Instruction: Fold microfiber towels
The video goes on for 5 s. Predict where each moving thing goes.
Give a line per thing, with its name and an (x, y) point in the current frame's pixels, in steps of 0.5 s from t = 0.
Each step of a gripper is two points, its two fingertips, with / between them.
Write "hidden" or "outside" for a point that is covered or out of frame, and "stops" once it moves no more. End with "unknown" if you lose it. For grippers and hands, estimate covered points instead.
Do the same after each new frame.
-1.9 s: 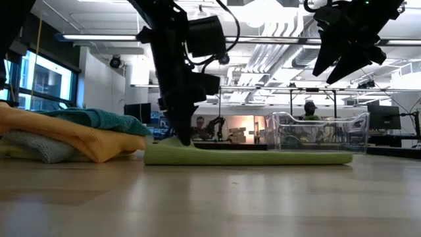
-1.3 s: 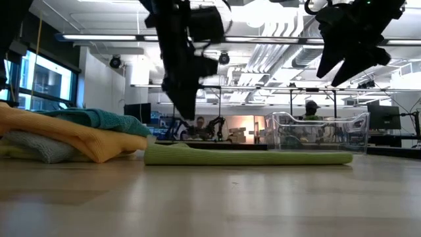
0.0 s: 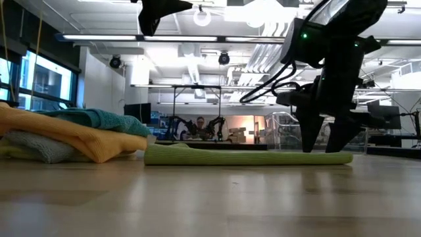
green microfiber towel: (247, 155) (254, 155) (274, 154) (311, 150) (316, 146) (291, 142) (272, 148) (266, 147) stops
robot's left gripper: (193, 5)/outside (193, 5)/outside (193, 5)/outside (193, 5)/outside (192, 9)/outside (192, 9)/outside (192, 10)/outside (193, 9)/outside outside outside outside
robot's right gripper: (311, 166)/(332, 170) (324, 169)/(330, 170) (352, 166)/(353, 166) (383, 147)/(383, 147) (327, 118)/(327, 118) (271, 122)/(271, 122) (242, 134)/(242, 134) (222, 119)/(238, 130) (260, 88)/(278, 101) (294, 133)/(316, 144) (285, 156)/(310, 166)

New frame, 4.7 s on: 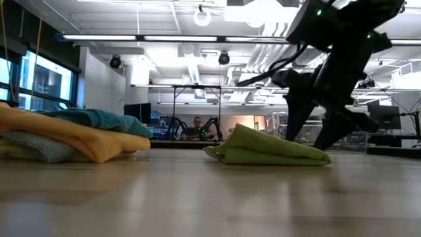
green microfiber towel: (264, 148) (265, 147) (260, 142) (220, 110) (152, 57) (76, 51) (64, 83) (75, 104) (84, 108) stops
robot's right gripper: (288, 144)/(312, 156) (278, 158)/(302, 169) (292, 160)/(293, 160) (235, 80)/(235, 80) (178, 24)/(178, 24) (97, 22)/(97, 22) (86, 88)/(86, 88) (114, 103)/(115, 104) (110, 92)/(131, 106) (212, 96)/(233, 96) (262, 78)/(283, 96)

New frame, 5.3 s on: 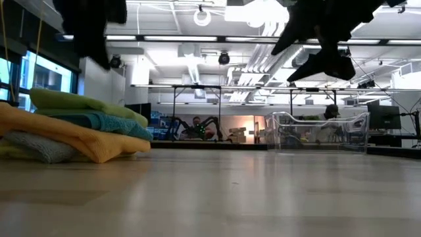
green microfiber towel: (86, 109) (86, 109) (95, 116) (149, 117) (202, 118) (228, 117) (233, 117) stops
teal microfiber towel: (95, 125) (95, 125) (101, 130) (161, 128) (221, 127) (249, 126) (254, 126) stops
orange microfiber towel: (67, 134) (67, 134) (68, 135) (133, 135) (198, 134) (226, 134) (230, 134) stops
gray microfiber towel: (45, 146) (45, 146) (46, 147) (115, 150) (183, 153) (212, 153) (216, 153) stops
yellow microfiber towel: (53, 153) (53, 153) (54, 153) (118, 156) (182, 159) (208, 160) (212, 161) stops
robot's left gripper: (113, 64)/(113, 59) (99, 103)/(99, 103) (81, 138)/(81, 138) (89, 156)/(89, 156) (190, 161)/(190, 161) (230, 153)/(230, 153) (228, 154)/(228, 154) (228, 153)/(228, 153) (230, 152)/(230, 152) stops
robot's right gripper: (272, 58)/(287, 82) (271, 29)/(272, 31) (275, 12)/(275, 12) outside outside (310, 30)/(314, 36) (329, 83)/(358, 117) (320, 93)/(345, 127) (328, 91)/(360, 134) (306, 66)/(332, 111) (290, 99)/(332, 141)

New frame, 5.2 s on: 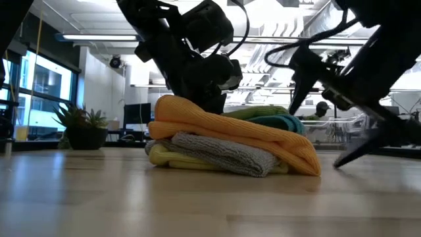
green microfiber towel: (236, 117) (237, 116) (238, 115) (237, 114) (232, 111) (232, 111) (231, 112) (227, 113) (228, 117) (234, 115) (237, 117)
teal microfiber towel: (257, 126) (258, 125) (259, 125) (259, 122) (253, 116) (251, 115) (251, 116) (248, 117) (249, 122) (254, 121) (258, 122)
orange microfiber towel: (234, 134) (235, 133) (235, 133) (233, 133) (226, 132) (225, 132) (225, 132) (223, 132) (224, 136) (228, 134) (229, 134)
gray microfiber towel: (220, 153) (221, 153) (222, 153) (220, 153) (215, 151) (217, 151) (216, 152) (211, 152) (211, 154) (216, 153) (220, 153)
robot's left gripper: (231, 151)/(231, 151) (232, 150)/(232, 150) (233, 149)/(233, 149) (235, 148)/(235, 148) (235, 148)/(235, 148) (234, 148)/(234, 148) (234, 148)/(234, 148) (228, 152)/(228, 152) (225, 153)/(225, 153) (231, 151)/(231, 151) (235, 138)/(235, 138)
robot's right gripper: (284, 127)/(333, 165) (246, 110)/(282, 157) (263, 113)/(302, 158) (236, 130)/(276, 177) (216, 106)/(251, 153) (216, 109)/(251, 154) (216, 110)/(250, 155) (217, 110)/(251, 156) (230, 122)/(267, 165) (235, 135)/(262, 163) (251, 150)/(253, 152)

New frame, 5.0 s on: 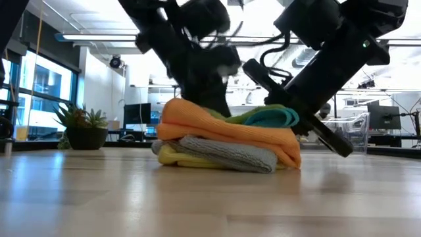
green microfiber towel: (237, 117) (258, 88) (275, 80) (292, 72) (303, 74) (304, 93) (305, 111) (305, 122) stops
teal microfiber towel: (258, 122) (273, 92) (288, 85) (303, 77) (312, 79) (314, 96) (315, 112) (316, 122) (317, 120) stops
orange microfiber towel: (229, 134) (259, 118) (279, 107) (299, 96) (312, 95) (313, 109) (314, 123) (314, 132) (317, 130) stops
gray microfiber towel: (220, 153) (261, 137) (282, 123) (303, 110) (316, 107) (317, 120) (319, 132) (320, 140) stops
yellow microfiber towel: (219, 159) (258, 149) (280, 135) (301, 120) (315, 116) (317, 128) (319, 140) (320, 147) stops
robot's left gripper: (235, 138)/(235, 138) (201, 68)/(201, 68) (166, 14)/(166, 14) (167, 13)/(167, 13) (171, 5)/(171, 5) (171, 7)/(171, 7) (171, 9)/(171, 9) stops
robot's right gripper: (251, 150)/(253, 152) (267, 110)/(268, 112) (270, 52)/(271, 54) (313, 41)/(314, 41) (294, 82)/(295, 83) (311, 111)/(312, 112) (313, 129)/(314, 129) (315, 133)/(319, 134) (314, 126)/(327, 130) (311, 103)/(325, 107) (309, 105)/(309, 105)

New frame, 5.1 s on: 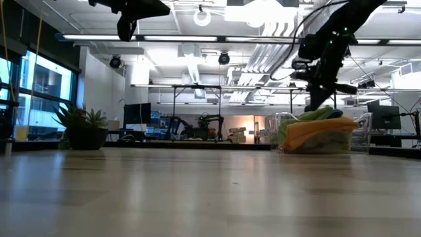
robot's left gripper: (170, 11)/(170, 11) (170, 11)/(170, 11) (169, 14)/(169, 13) (168, 8)/(168, 8) outside outside outside (121, 9)/(121, 9) (110, 26)/(110, 26) (102, 45)/(102, 45) (100, 47)/(100, 47)
robot's right gripper: (311, 110)/(312, 110) (335, 133)/(335, 133) (336, 130)/(336, 130) (305, 80)/(305, 80) (277, 23)/(277, 23) outside outside outside outside outside outside

